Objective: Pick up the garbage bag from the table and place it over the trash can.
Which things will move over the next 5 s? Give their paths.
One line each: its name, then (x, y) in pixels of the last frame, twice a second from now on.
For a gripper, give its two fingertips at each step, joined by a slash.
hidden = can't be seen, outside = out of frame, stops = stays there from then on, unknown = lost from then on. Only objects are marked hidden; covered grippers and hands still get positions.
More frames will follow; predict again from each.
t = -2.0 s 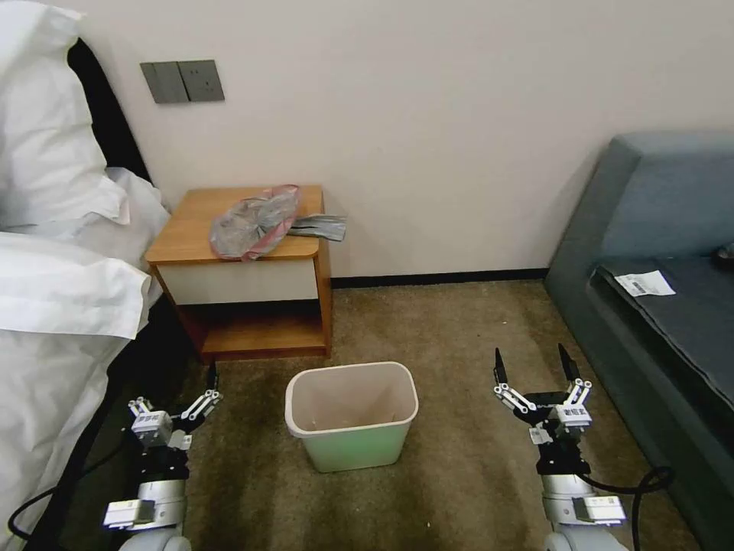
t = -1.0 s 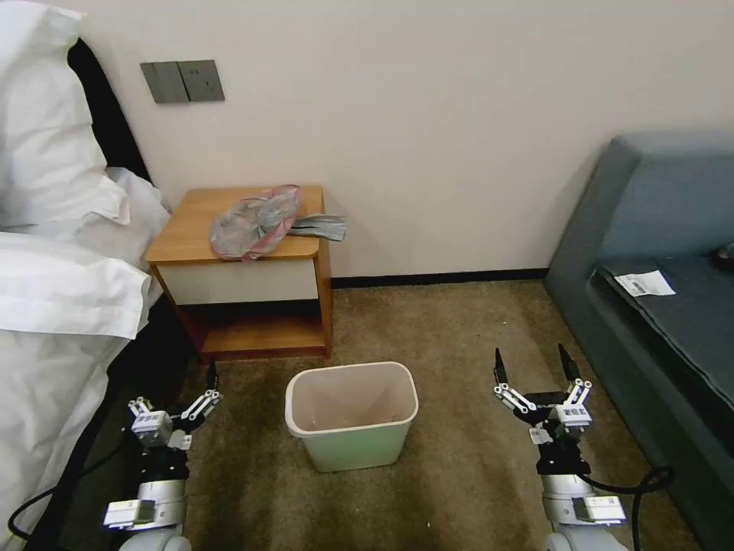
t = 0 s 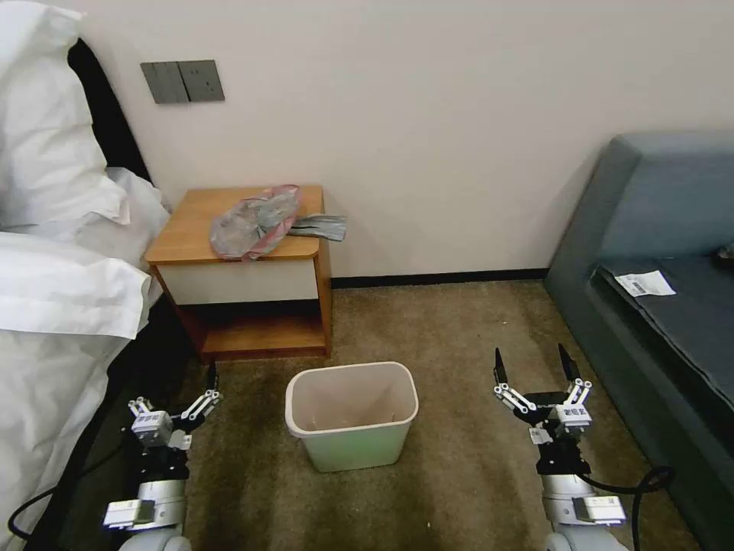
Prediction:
robot's left gripper: (153, 365)/(211, 359) (153, 365)/(211, 359) (181, 360)/(234, 355) (175, 358)/(232, 353) (155, 370)/(217, 363) (163, 398)/(223, 390) (177, 401)/(235, 394) stops
robot's right gripper: (561, 348)/(499, 352) (561, 348)/(499, 352) (561, 386)/(503, 389) (551, 344)/(491, 352) (481, 280)/(431, 301) (393, 243)/(366, 274) (364, 222)/(350, 256) (341, 198)/(329, 235) (333, 201)/(324, 232) (332, 218)/(329, 229) (330, 229)/(330, 229)

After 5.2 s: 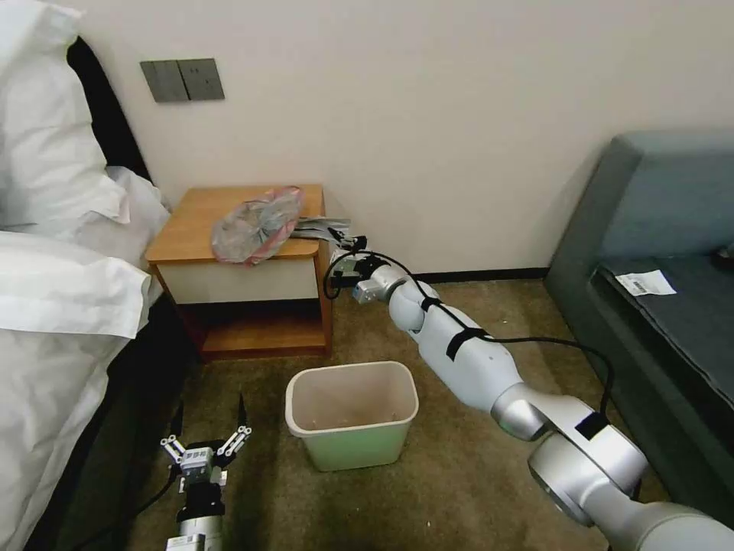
gray garbage bag with red rim: (268, 226) (259, 250) (271, 315) (280, 370) (278, 389) (276, 408) (277, 411) (279, 409) (282, 408) (292, 407) (304, 406)
robot's left gripper: (182, 403)/(240, 396) (163, 387)/(222, 376) (124, 376)/(181, 357) (121, 382)/(178, 362) (131, 381)/(187, 362) (136, 382)/(192, 364) (138, 376)/(195, 359) (140, 375)/(197, 357) (145, 370)/(201, 353) (146, 365)/(204, 349) (131, 351)/(192, 334)
robot's right gripper: (330, 228)/(330, 229) (329, 242)/(329, 242) (324, 297)/(324, 297) (342, 347)/(342, 347) (350, 375)/(350, 375) (355, 383)/(354, 385) (364, 377)/(355, 406) (384, 358)/(369, 407) (386, 353)/(372, 405) (398, 363)/(392, 420) (402, 352)/(389, 411)

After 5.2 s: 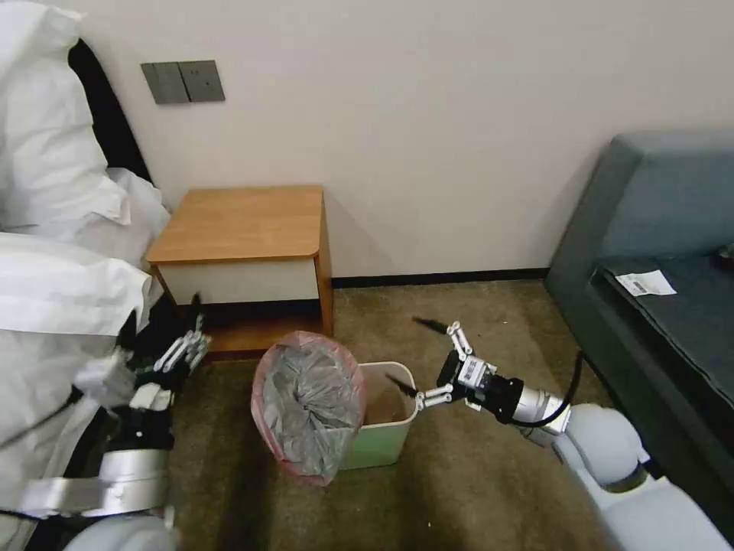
light green trash can: (351, 416) (351, 416) (351, 416) (351, 416) (351, 416) (351, 416) (350, 416) (348, 417) (343, 416) (338, 411) (333, 403)
robot's left gripper: (136, 312)/(196, 296) (277, 335)/(316, 328) (273, 370)/(307, 358) (260, 382)/(293, 368) (262, 385)/(292, 374) (266, 390)/(299, 384) (268, 390)/(301, 385) (270, 392)/(304, 387) (280, 391)/(294, 389) (288, 397)/(294, 396) (276, 377)/(280, 376)
robot's right gripper: (416, 322)/(390, 377) (437, 300)/(396, 345) (430, 316)/(392, 362) (426, 322)/(389, 370) (423, 326)/(386, 374) (419, 329)/(382, 378) (419, 332)/(382, 382) (419, 334)/(382, 384) (416, 336)/(378, 386) (416, 332)/(377, 383) (416, 326)/(377, 376)

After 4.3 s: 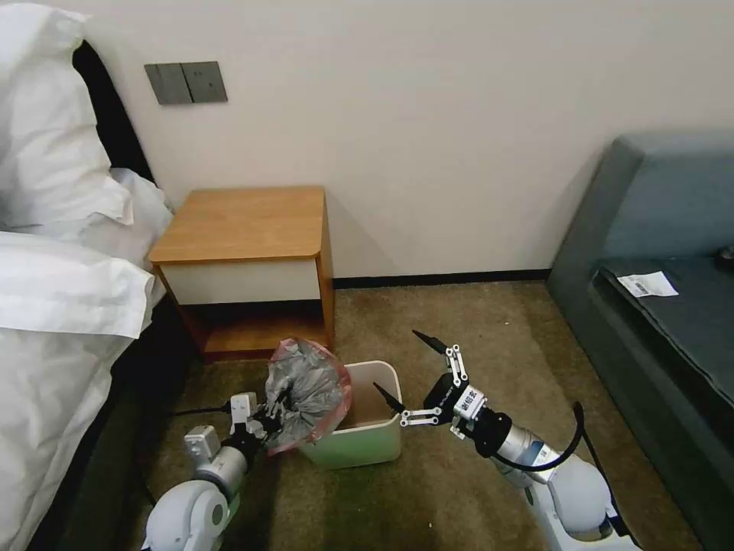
gray garbage bag with red rim: (306, 395) (303, 393) (297, 386) (286, 372) (284, 366) (288, 365) (289, 364) (289, 364) (291, 364) (299, 362) (314, 364)
light green trash can: (339, 414) (335, 406) (333, 390) (327, 371) (326, 363) (331, 364) (333, 362) stops
robot's left gripper: (285, 395)/(291, 394) (283, 388)/(289, 387) (270, 369)/(275, 368) (252, 350)/(257, 349) (253, 336)/(259, 335) (257, 336)/(263, 336) (257, 335)/(263, 335) (255, 334)/(261, 334) (254, 334)/(260, 334) (255, 336)/(261, 335) (250, 329)/(256, 329)
robot's right gripper: (417, 334)/(378, 385) (416, 331)/(377, 382) (421, 309)/(376, 355) (402, 291)/(350, 320) (358, 310)/(320, 363) (341, 304)/(310, 352) (335, 310)/(317, 338) (327, 320)/(326, 321) (326, 319)/(326, 319) (346, 282)/(346, 283) (387, 279)/(387, 279)

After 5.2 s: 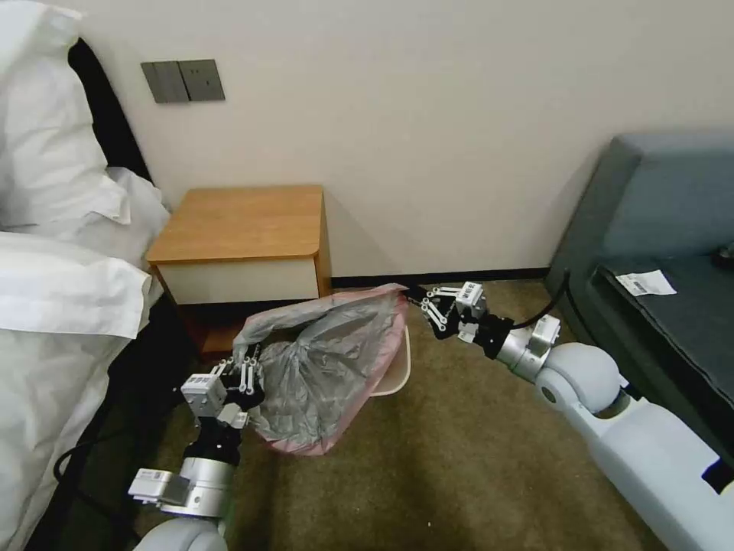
gray garbage bag with red rim: (321, 365) (320, 342) (303, 332) (290, 324) (286, 317) (290, 317) (292, 320) (291, 322) (293, 314) (295, 307) (296, 304)
light green trash can: (333, 356) (334, 343) (314, 336) (299, 328) (296, 321) (300, 322) (301, 325) (298, 324) (296, 319) (294, 313) (296, 307)
robot's left gripper: (250, 327)/(256, 327) (247, 313)/(253, 312) (230, 312)/(235, 310) (219, 316)/(225, 314) (213, 308)/(219, 306) (215, 305)/(221, 304) (217, 308)/(223, 306) (217, 309)/(223, 308) (210, 306)/(216, 305) (200, 303)/(206, 301) (208, 305)/(213, 302)
robot's right gripper: (396, 283)/(396, 283) (411, 291)/(411, 291) (414, 287)/(409, 293) (393, 277)/(366, 281) (368, 313)/(326, 313) (362, 306)/(324, 303) (351, 299)/(336, 298) (346, 298)/(346, 298) (367, 305)/(367, 305) (383, 312)/(383, 312) (395, 310)/(395, 310)

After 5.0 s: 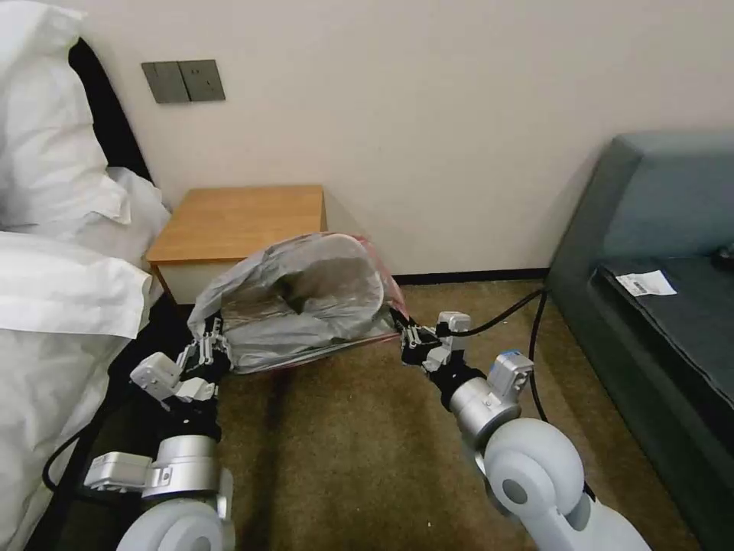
gray garbage bag with red rim: (296, 304) (303, 305) (311, 305) (316, 306) (312, 311) (309, 316) (309, 342) (310, 351) (316, 358) (321, 363) (331, 367)
light green trash can: (296, 307) (304, 307) (311, 308) (316, 310) (310, 314) (303, 318) (307, 346) (311, 355) (317, 361) (323, 366) (335, 371)
robot's left gripper: (208, 305)/(213, 302) (224, 311)/(228, 307) (236, 311)/(240, 307) (225, 309)/(229, 305) (217, 312)/(221, 308) (224, 318)/(228, 314) (231, 321)/(237, 320) (244, 326)/(250, 325) (252, 330)/(259, 330) (263, 333)/(270, 333) (279, 336)/(286, 336)
robot's right gripper: (395, 310)/(395, 310) (402, 310)/(402, 310) (410, 311)/(410, 311) (412, 312)/(412, 312) (421, 318)/(398, 327) (420, 307)/(376, 351) (418, 259)/(371, 289) (344, 323)/(334, 336) (319, 339)/(319, 339) (311, 350)/(311, 350) (316, 353)/(316, 353)

